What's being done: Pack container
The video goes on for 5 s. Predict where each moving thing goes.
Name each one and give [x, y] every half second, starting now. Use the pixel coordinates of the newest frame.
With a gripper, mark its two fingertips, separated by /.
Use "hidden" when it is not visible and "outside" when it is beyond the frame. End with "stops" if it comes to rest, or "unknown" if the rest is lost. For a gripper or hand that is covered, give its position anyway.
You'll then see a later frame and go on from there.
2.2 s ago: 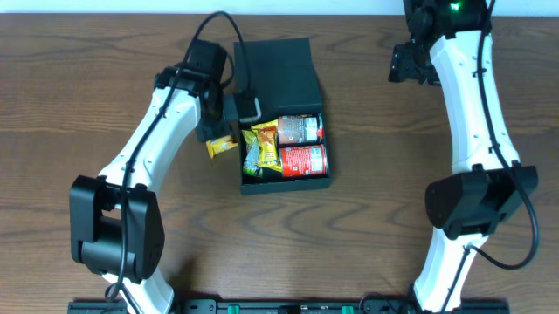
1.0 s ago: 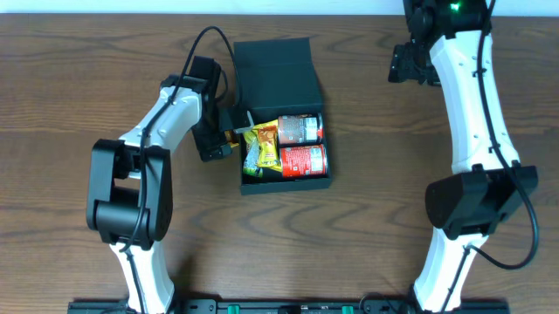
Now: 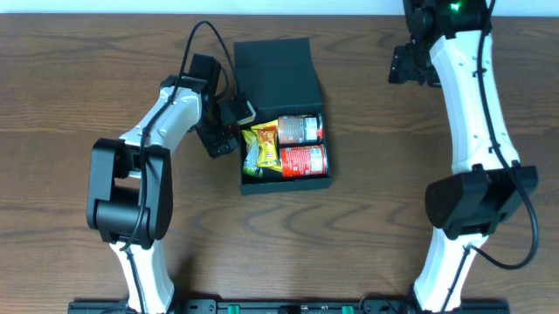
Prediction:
small yellow snack packet: hidden [224, 146] [224, 146] [223, 142] [221, 132] [222, 125] [231, 124] [245, 127] [259, 131] [253, 140] [255, 140]
left gripper: [227, 154]/[219, 137] [226, 151]/[220, 139] [225, 149]/[220, 140] [223, 144]/[219, 136] [222, 136]/[217, 128] [222, 128]/[217, 122] [232, 127]/[226, 122] [246, 130]/[241, 125] [261, 133]/[256, 128] [257, 138]/[250, 136] [259, 138]/[251, 137]

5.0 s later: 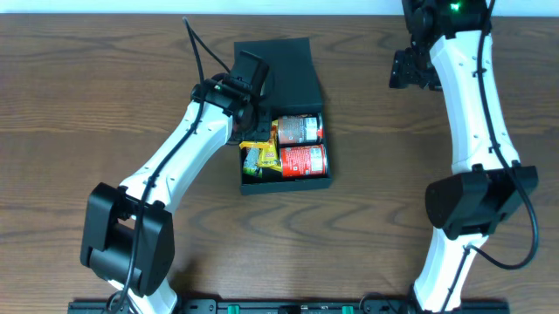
small yellow snack packet: [255, 140] [254, 139] [255, 136] [256, 133] [255, 130] [255, 130] [255, 130] [255, 130] [256, 127] [260, 120] [263, 113]
dark green box with hinged lid: [281, 116] [281, 116] [281, 116] [281, 116] [281, 116] [281, 116] [281, 116] [281, 116] [282, 114] [284, 110] [289, 99]
long yellow-orange snack packet: [267, 145] [267, 145] [267, 145] [267, 145] [267, 145] [267, 145] [267, 145] [267, 145] [268, 143] [270, 139] [271, 133]
green snack packet: [252, 154] [252, 154] [252, 154] [252, 154] [252, 154] [252, 154] [252, 154] [252, 154] [252, 152] [252, 145] [253, 138]
left gripper: [259, 138]/[251, 137] [262, 135]/[245, 135] [262, 128]/[240, 126] [262, 120]/[234, 117] [176, 98]/[147, 98] [197, 93]/[185, 91] [214, 92]/[213, 90] [226, 97]/[226, 94] [238, 97]/[238, 93] [243, 90]/[243, 86] [248, 76]/[248, 73]
right gripper: [392, 83]/[435, 85] [392, 83]/[435, 85] [397, 82]/[434, 85] [403, 82]/[432, 85] [390, 75]/[411, 81] [368, 78]/[378, 82] [351, 76]/[353, 79] [339, 77]/[340, 79] [331, 84]/[333, 87] [329, 80]/[330, 84] [334, 72]/[334, 75]

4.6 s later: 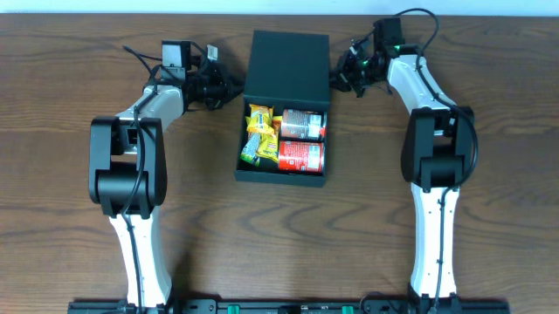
small yellow snack packet: [260, 119] [263, 111] [268, 107] [272, 112] [266, 117] [264, 118] [264, 118] [264, 119] [267, 127] [270, 135] [271, 137]
dark green box with hinged lid: [285, 109] [290, 96] [295, 85] [299, 87] [290, 102] [287, 106] [287, 106] [288, 107] [290, 114] [293, 121] [293, 122]
red can: [301, 156] [302, 151] [305, 147] [312, 150] [311, 149] [310, 148] [310, 148] [311, 150] [315, 156] [320, 163] [321, 164]
brown can with white label: [303, 125] [306, 119] [310, 116] [315, 119] [308, 117] [307, 117] [307, 117] [307, 118] [310, 125] [314, 131] [314, 133]
long yellow-orange snack packet: [270, 139] [272, 131] [276, 127] [281, 132] [276, 134] [274, 134] [274, 134] [275, 136] [279, 143] [282, 151] [283, 153]
green snack packet: [252, 144] [253, 136] [257, 131] [262, 137] [259, 142] [259, 143] [259, 143] [259, 145] [263, 153] [267, 161] [268, 163]
left gripper: [245, 88]/[245, 85] [249, 74]/[249, 71] [254, 63]/[254, 61] [256, 66]/[256, 63] [254, 59]/[254, 56] [244, 61]/[243, 59] [241, 91]/[240, 88] [241, 95]/[240, 92] [245, 108]/[244, 105] [249, 121]/[248, 118] [249, 109]/[248, 106]
right gripper: [328, 79]/[329, 83] [335, 70]/[336, 73] [341, 60]/[341, 63] [344, 55]/[344, 59] [335, 42]/[335, 45] [332, 58]/[333, 61] [338, 78]/[341, 81] [334, 86]/[335, 89] [334, 96]/[336, 99] [334, 105]/[336, 109] [330, 93]/[332, 96]

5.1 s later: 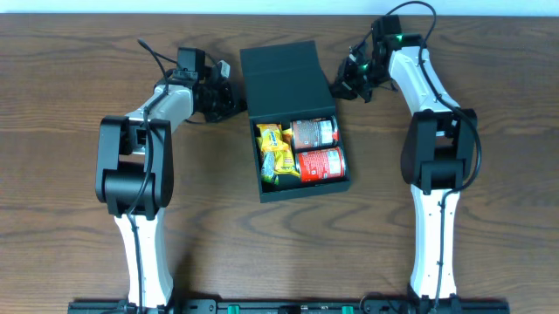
small yellow snack packet: [271, 137] [266, 133] [265, 127] [263, 119] [260, 113] [264, 117] stops
dark green box with hinged lid: [293, 122] [288, 118] [286, 107] [284, 94] [283, 85] [288, 86] [291, 86] stops
red can: [321, 164] [317, 160] [316, 152] [315, 144] [308, 145] [308, 152] [307, 155] stops
brown can with white label: [314, 133] [310, 128] [308, 120] [306, 112] [304, 112] [307, 119] [308, 122] stops
long yellow-orange snack packet: [283, 153] [279, 149] [279, 142] [278, 133] [272, 130] [274, 135] stops
green snack packet: [268, 163] [265, 160] [265, 152] [264, 144] [256, 139] [257, 143] stops
left gripper: [249, 106]/[248, 102] [243, 98]/[242, 94] [241, 93]/[240, 89] [239, 82]/[238, 79] [238, 70]/[237, 66] [243, 65]/[242, 62] [245, 48]/[245, 45] [241, 55]/[241, 51] [237, 61]/[237, 58] [244, 54]/[244, 51] [253, 50]/[253, 47]
right gripper: [329, 89]/[331, 92] [323, 79]/[324, 83] [321, 71]/[322, 74] [317, 59]/[318, 62] [320, 55]/[320, 59] [323, 53]/[323, 56] [327, 46]/[327, 49] [328, 44]/[328, 48] [328, 42]/[328, 46] stops

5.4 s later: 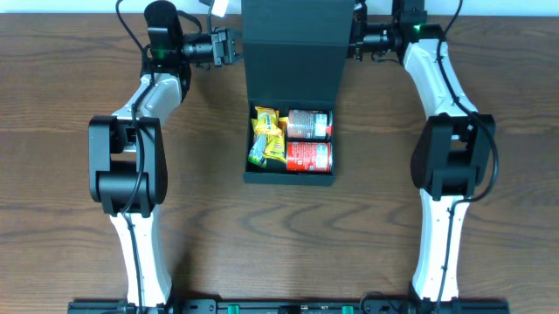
dark green box with hinged lid: [293, 88] [292, 117] [290, 141] [290, 143] [290, 143] [290, 143] [290, 143] [290, 143] [292, 143] [294, 138] [296, 133]
left gripper: [260, 47]/[260, 44] [264, 44]/[264, 40] [271, 44]/[271, 40] [232, 18]/[230, 17] [196, 2]/[187, 0] [192, 46]/[168, 42] [190, 114]/[163, 110] [214, 141]/[211, 138] [246, 136]/[245, 133] [249, 130]/[248, 127] [252, 124]/[251, 121]
right gripper: [327, 38]/[327, 42] [326, 32]/[326, 35] [337, 26]/[337, 29] [358, 10]/[361, 12] [384, 9]/[400, 4] [409, 54]/[442, 53] [408, 115]/[444, 120] [376, 140]/[390, 147] [348, 136]/[352, 140] [346, 128]/[348, 132] [343, 120]/[345, 123]

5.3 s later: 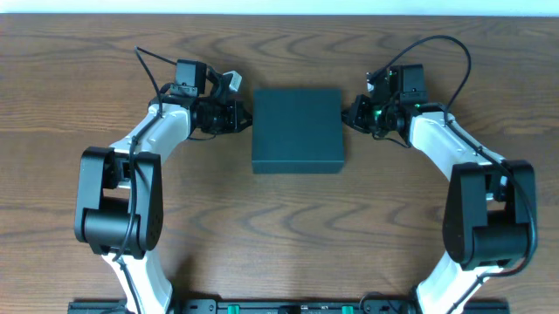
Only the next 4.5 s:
left gripper: [253, 120]/[253, 117] [227, 119]/[193, 114] [196, 117]/[124, 112] [163, 127]/[53, 121] [171, 148]/[82, 147] [183, 149]/[121, 153] [184, 164]/[134, 170] [188, 185]/[139, 192] [181, 181]/[130, 191] [174, 176]/[122, 190]
right gripper: [341, 114]/[342, 118] [383, 111]/[409, 115] [430, 107]/[486, 112] [477, 117]/[557, 123] [446, 146]/[512, 152] [415, 153]/[470, 158] [413, 173]/[458, 180] [410, 186]/[453, 191] [416, 179]/[461, 187] [422, 171]/[470, 184]

